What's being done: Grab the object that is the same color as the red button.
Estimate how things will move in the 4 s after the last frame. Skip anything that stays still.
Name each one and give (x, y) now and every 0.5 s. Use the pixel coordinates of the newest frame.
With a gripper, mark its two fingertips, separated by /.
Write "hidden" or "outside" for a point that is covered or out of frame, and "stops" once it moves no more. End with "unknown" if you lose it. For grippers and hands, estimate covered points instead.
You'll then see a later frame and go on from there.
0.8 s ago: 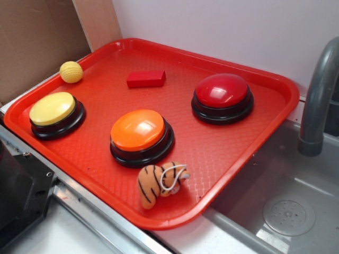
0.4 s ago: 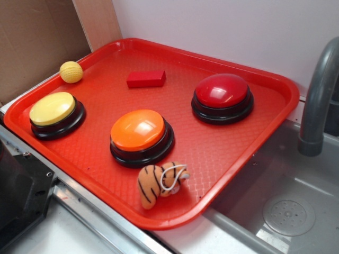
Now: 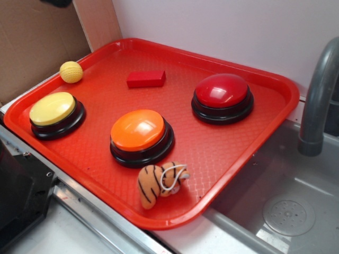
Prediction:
red rectangular block: (146, 79) (146, 79) (146, 79) (146, 79) (146, 79) (146, 79) (146, 79) (147, 78) (139, 66)
robot's right gripper: outside/(64, 4) (87, 33)/(94, 49) (97, 45)/(94, 62) (90, 41)/(90, 55) (116, 42)/(116, 59) (120, 54)/(120, 73) (135, 72)/(134, 91) (139, 78)/(139, 96) (131, 77)/(136, 89)

